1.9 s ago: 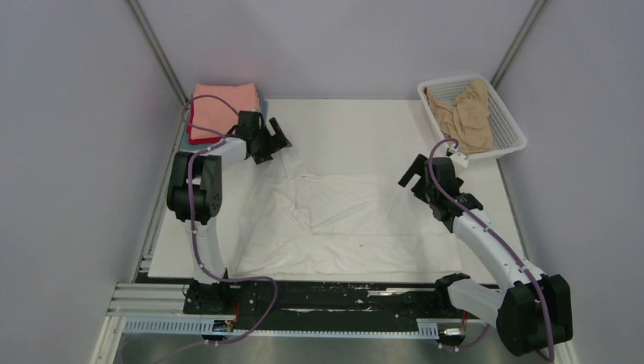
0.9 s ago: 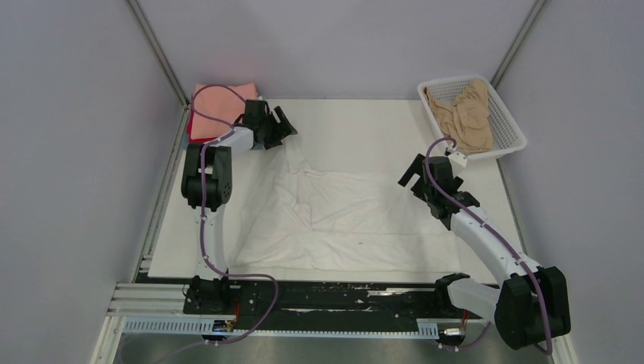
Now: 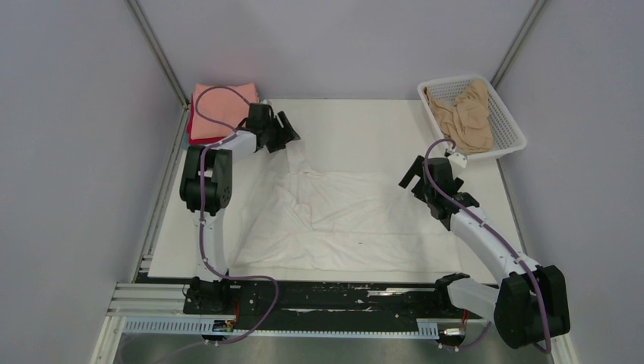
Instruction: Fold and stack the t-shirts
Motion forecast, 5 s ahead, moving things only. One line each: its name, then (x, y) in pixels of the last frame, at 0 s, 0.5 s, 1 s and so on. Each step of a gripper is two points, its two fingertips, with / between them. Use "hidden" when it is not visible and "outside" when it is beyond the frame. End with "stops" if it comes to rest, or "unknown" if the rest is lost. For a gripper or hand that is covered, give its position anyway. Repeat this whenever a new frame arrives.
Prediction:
white t-shirt: (341, 219) (341, 219) (341, 219) (341, 219) (342, 220) (342, 220) (342, 221) (343, 222) (346, 224) (348, 229) (348, 232)
robot's left gripper: (287, 146)/(300, 137) (291, 143)/(298, 138) (294, 144)/(294, 144) (288, 148)/(288, 148) (279, 167)/(279, 167) (279, 166)/(279, 166) (279, 166)/(279, 166) (277, 171)/(277, 171) (269, 184)/(269, 184) (266, 213)/(266, 213) (264, 237)/(264, 237)
robot's right gripper: (406, 179)/(432, 194) (407, 179)/(433, 194) (411, 178)/(437, 193) (418, 156)/(443, 168) (420, 162)/(443, 170) (430, 172)/(449, 178) (441, 176)/(447, 178) (444, 176)/(445, 176) (443, 174)/(444, 174) (444, 174)/(445, 175) (446, 179)/(448, 179)

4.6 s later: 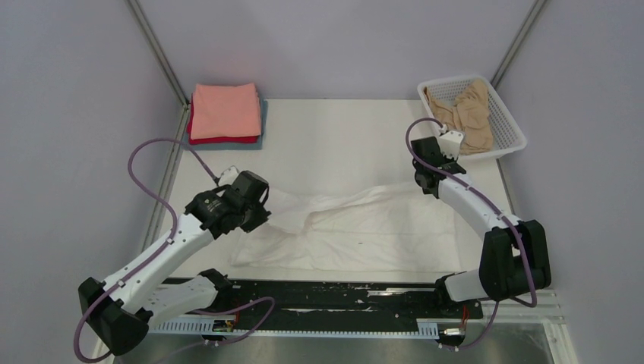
white t-shirt: (348, 230) (348, 232) (348, 234) (346, 234) (342, 232) (347, 212) (328, 206) (325, 201) stops
robot's left gripper: (265, 218)/(265, 218) (264, 242)/(264, 242) (245, 271)/(268, 261) (256, 240)/(284, 230) (275, 219)/(298, 208) (306, 146)/(325, 137) (315, 136)/(329, 125) (329, 129)/(342, 116) (313, 108)/(332, 98) (285, 239)/(310, 237) (281, 284)/(300, 281)
robot's right gripper: (445, 176)/(446, 176) (446, 180)/(448, 181) (447, 214)/(459, 220) (423, 190)/(450, 209) (371, 209)/(395, 216) (359, 208)/(381, 212) (311, 234)/(329, 234) (309, 224)/(333, 226) (338, 227)/(362, 226) (351, 274)/(371, 271) (357, 281)/(369, 281)

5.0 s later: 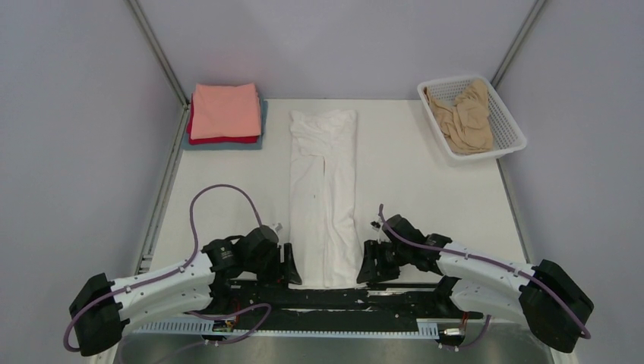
white t-shirt: (325, 200) (327, 203) (328, 205) (327, 190) (326, 174) (326, 171) (326, 170) (326, 170) (326, 170) (326, 172) (325, 176)
robot's left gripper: (282, 285)/(301, 282) (294, 289)/(294, 289) (300, 286)/(300, 286) (300, 215)/(300, 215) (297, 182)/(297, 182) (299, 175)/(299, 175) (286, 171)/(310, 165) (282, 222)/(303, 213) (290, 225)/(304, 218) (299, 220)/(299, 220) (298, 219)/(298, 219)
robot's right gripper: (357, 281)/(369, 281) (360, 281)/(362, 281) (360, 285)/(360, 285) (355, 208)/(356, 208) (354, 176)/(355, 176) (355, 170)/(356, 171) (347, 163)/(369, 171) (352, 206)/(373, 213) (354, 217)/(365, 221) (356, 220)/(361, 222) (357, 217)/(358, 218)

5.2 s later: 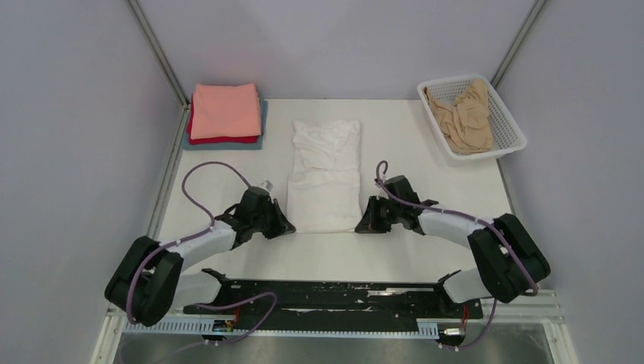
white t-shirt: (325, 178) (328, 189) (329, 192) (330, 193) (331, 190) (330, 189) stops
robot's left gripper: (294, 229)/(294, 229) (289, 236)/(289, 236) (293, 197)/(293, 197) (300, 165)/(300, 165) (306, 155)/(306, 155) (295, 150)/(316, 143) (311, 152)/(329, 146) (307, 159)/(325, 151) (280, 160)/(303, 151) (318, 187)/(334, 181) (302, 205)/(321, 198)
robot's right gripper: (355, 230)/(356, 230) (358, 253)/(358, 253) (366, 212)/(367, 212) (370, 189)/(370, 190) (369, 177)/(370, 177) (364, 160)/(381, 169) (345, 162)/(361, 170) (348, 160)/(364, 169) (355, 156)/(374, 159) (343, 193)/(357, 197) (350, 197)/(366, 204)

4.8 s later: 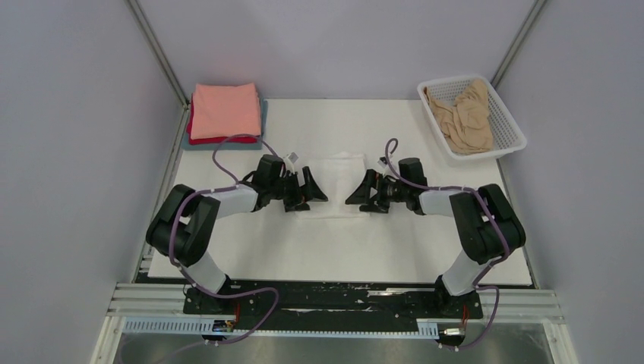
white t-shirt: (332, 185) (332, 185) (332, 185) (327, 178) (296, 146) (264, 112) (256, 104) (248, 102) (239, 101) (228, 109) (225, 109)
robot's left gripper: (308, 207)/(326, 199) (285, 188)/(306, 181) (292, 185)/(311, 178) (308, 172)/(308, 172) (275, 131)/(275, 131) (254, 94)/(254, 94) (244, 82)/(244, 82) (235, 75)/(235, 75) (221, 83)/(221, 83) (191, 89)/(217, 88) (192, 98)/(218, 90)
robot's right gripper: (347, 200)/(361, 207) (357, 186)/(374, 189) (367, 188)/(389, 191) (372, 188)/(395, 191) (380, 186)/(405, 188) (380, 190)/(406, 192) (380, 190)/(406, 193) (380, 193)/(405, 196) (380, 192)/(406, 196) (381, 192)/(408, 195) (387, 186)/(414, 192)

